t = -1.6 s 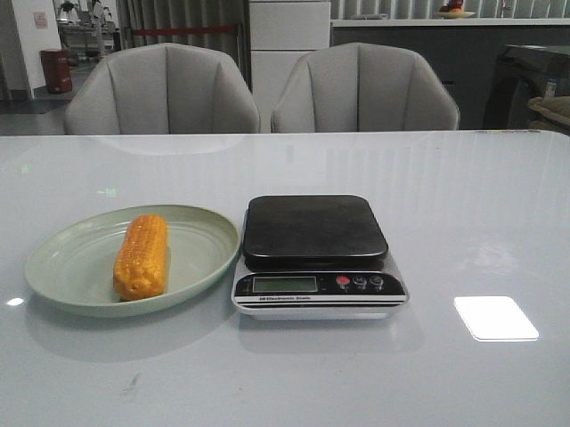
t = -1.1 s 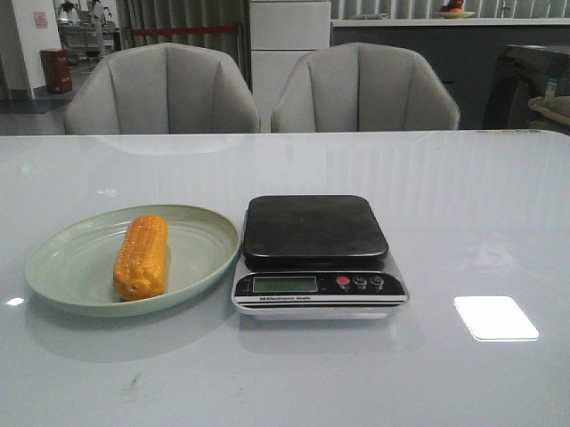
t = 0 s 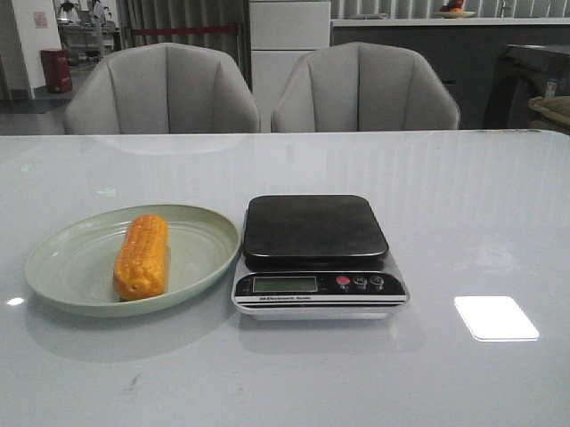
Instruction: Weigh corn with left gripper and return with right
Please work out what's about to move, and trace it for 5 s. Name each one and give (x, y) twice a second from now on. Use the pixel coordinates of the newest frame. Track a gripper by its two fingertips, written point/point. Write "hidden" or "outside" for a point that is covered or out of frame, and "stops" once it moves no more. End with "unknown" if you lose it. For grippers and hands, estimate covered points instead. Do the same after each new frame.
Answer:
orange corn cob: (142, 257) (142, 257) (142, 257) (142, 257) (142, 257) (139, 258) (172, 232) (252, 197) (295, 212) (301, 212) (303, 212)
robot's left gripper: outside outside outside outside (76, 190)/(137, 190) (116, 253)/(172, 254) (146, 262)/(178, 262) (262, 208)/(293, 204) (296, 233)/(341, 223) (286, 216)/(336, 206) (188, 126)/(245, 116)

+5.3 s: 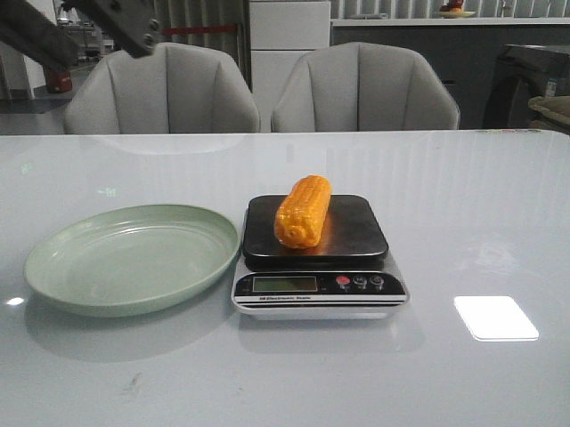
robot's left gripper: (74, 70)/(135, 59) outside outside outside stops
robot's right gripper: outside outside outside outside outside outside outside (477, 102)/(561, 110) (318, 86)/(392, 107) (278, 166)/(347, 176) (277, 227)/(337, 237)

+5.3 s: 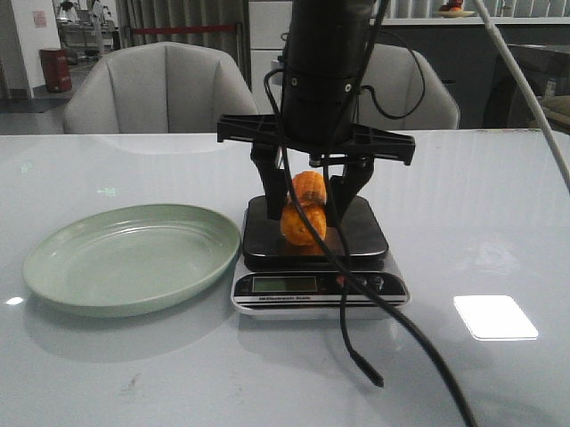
orange corn cob: (305, 208) (192, 207) (137, 243) (127, 261) stops
robot's right gripper: (278, 226)/(325, 234) (142, 214)/(192, 230) (103, 241)/(161, 262) (166, 205)/(229, 217) (311, 123)/(367, 126) (410, 56)/(472, 58) outside outside outside outside outside

